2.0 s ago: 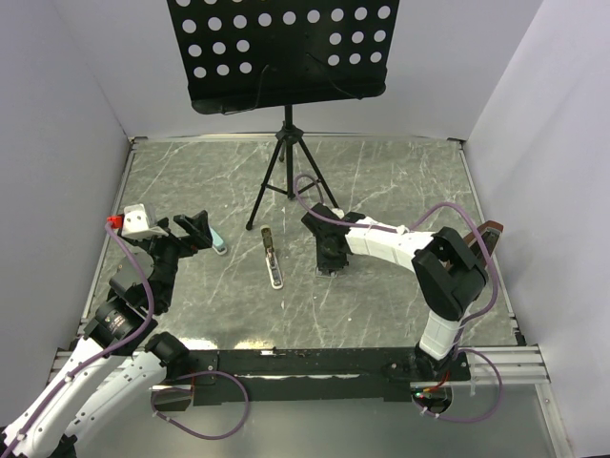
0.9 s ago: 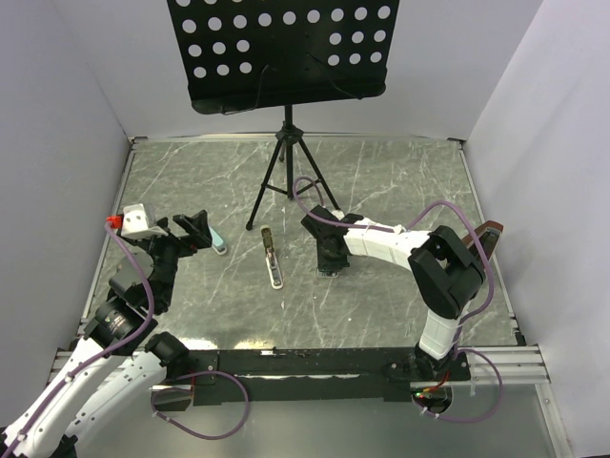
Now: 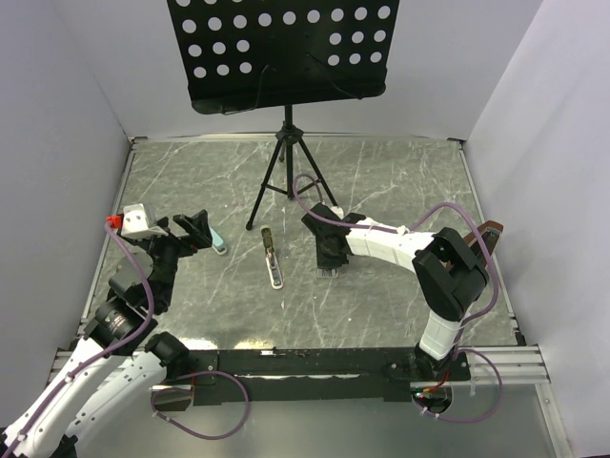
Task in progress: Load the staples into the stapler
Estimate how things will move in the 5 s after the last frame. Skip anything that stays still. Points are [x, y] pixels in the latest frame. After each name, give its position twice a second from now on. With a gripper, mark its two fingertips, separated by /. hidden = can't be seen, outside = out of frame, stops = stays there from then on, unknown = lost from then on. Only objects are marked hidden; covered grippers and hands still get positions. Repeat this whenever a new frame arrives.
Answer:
silver staple strip: [328, 272] [328, 272] [328, 272] [328, 272] hidden hidden hidden [299, 250] [299, 257] [298, 264] [298, 268]
robot's left gripper: [167, 217]/[204, 210] [167, 217]/[204, 210] [168, 217]/[205, 210] [168, 217]/[205, 210] [168, 217]/[205, 210] [174, 215]/[211, 210] [221, 216]/[252, 224] [266, 235]/[285, 246] [280, 239]/[291, 267] [291, 248]/[291, 285] [298, 259]/[297, 277]
robot's right gripper: [327, 268]/[327, 268] [325, 269]/[328, 269] [324, 270]/[328, 270] [324, 271]/[329, 271] [324, 273]/[329, 273] [326, 271]/[329, 271] [314, 254]/[317, 253] [300, 253]/[302, 250] [299, 259]/[301, 256] [296, 268]/[297, 265] [296, 271]/[297, 268]

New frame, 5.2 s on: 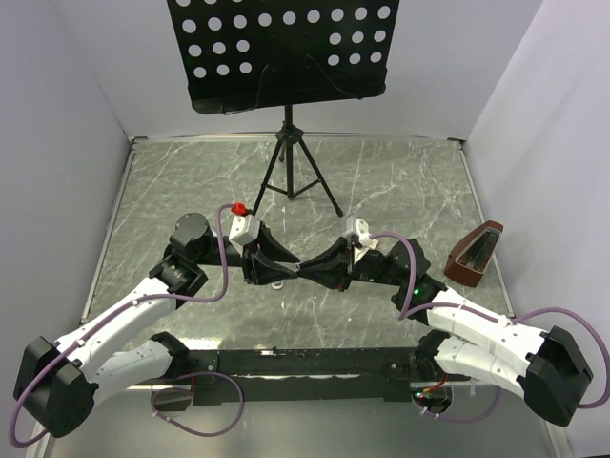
robot's left gripper: [298, 261]/[297, 275] [299, 264]/[297, 273] [300, 265]/[298, 272] [299, 267]/[299, 270] [297, 253]/[298, 256] [266, 234]/[269, 233] [269, 260]/[272, 259] stops
robot's right gripper: [297, 271]/[297, 268] [297, 272]/[297, 268] [297, 273]/[297, 269] [297, 273]/[298, 267] [298, 273]/[305, 249] [314, 248]/[334, 233] [325, 244]/[349, 238] [337, 242]/[363, 239] stops

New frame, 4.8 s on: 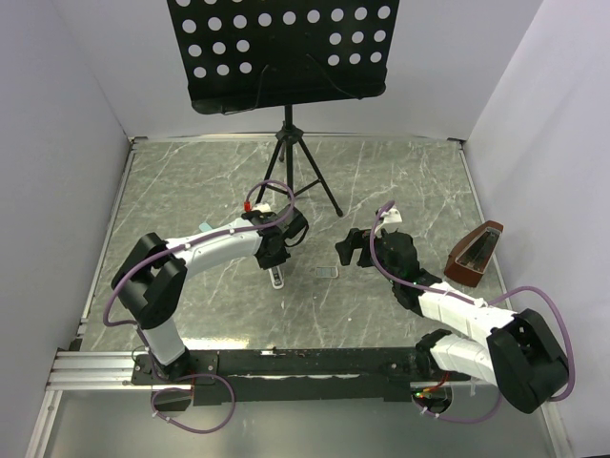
robot's left gripper: [271, 264]/[274, 263] [272, 263]/[275, 262] [272, 264]/[274, 263] [271, 265]/[274, 264] [272, 267]/[275, 266] [269, 269]/[278, 266] [259, 264]/[286, 253] [225, 238]/[253, 224] [204, 222]/[233, 223] [195, 219]/[226, 224] [204, 223]/[234, 233]
robot's right gripper: [337, 244]/[364, 241] [337, 244]/[363, 241] [337, 245]/[363, 241] [337, 245]/[363, 241] [336, 246]/[363, 242] [336, 246]/[362, 242] [335, 248]/[361, 243] [312, 255]/[336, 245] [274, 284]/[295, 266] [270, 277]/[282, 267] [277, 275]/[281, 271]

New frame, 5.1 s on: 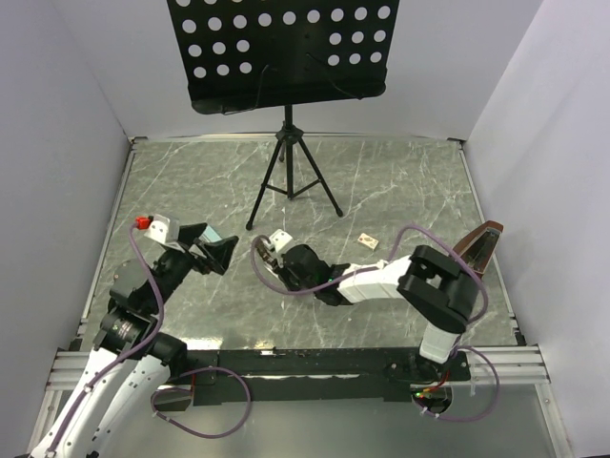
beige and metal stapler: [272, 261] [275, 264] [284, 281] [286, 289] [283, 288] [283, 279] [277, 257] [277, 256] [279, 257] [282, 262] [284, 266]
silver staple strip: hidden [284, 270] [293, 285] [294, 293] [292, 292] [291, 280] [287, 255] [287, 255] [289, 256] [291, 262] [294, 266]
robot's left gripper: [206, 224]/[236, 236] [235, 235]/[255, 268] [256, 248]/[262, 288] [270, 256]/[267, 294] [276, 274]/[274, 292] [272, 268]/[272, 279] [260, 249]/[264, 259] [261, 248]/[265, 258] [261, 249]/[265, 258] [264, 255]/[268, 265] [265, 255]/[268, 266]
robot's right gripper: [280, 276]/[283, 272] [286, 272]/[288, 267] [300, 293]/[301, 287] [302, 301]/[302, 295] [299, 301]/[300, 295] [302, 292]/[307, 272] [313, 268]/[324, 254] [308, 253]/[317, 246] [304, 258]/[309, 252] [303, 268]/[305, 255] [305, 277]/[306, 264]

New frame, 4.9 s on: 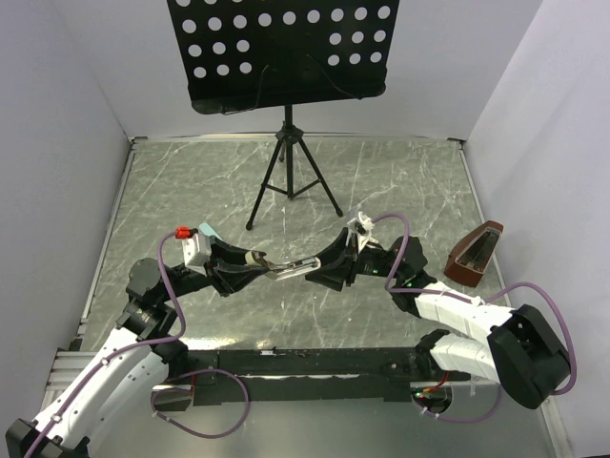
beige and metal stapler: [283, 266] [285, 267] [287, 268] [288, 270] [291, 268] [296, 270] [300, 276] [301, 276] [296, 271] [289, 270] [288, 275]
robot's left gripper: [265, 255]/[268, 266] [267, 256]/[269, 266] [268, 256]/[269, 267] [268, 257]/[270, 268] [271, 252]/[273, 263] [281, 259]/[282, 268] [301, 275]/[302, 283] [305, 269]/[307, 285] [284, 237]/[300, 270] [265, 245]/[286, 272] [264, 248]/[274, 277]
robot's right gripper: [305, 276]/[306, 262] [307, 279]/[307, 265] [309, 281]/[308, 268] [310, 281]/[308, 268] [309, 279]/[308, 269] [308, 279]/[308, 269] [305, 282]/[305, 273] [299, 286]/[299, 277] [292, 279]/[293, 270] [284, 276]/[286, 268] [285, 279]/[286, 271]

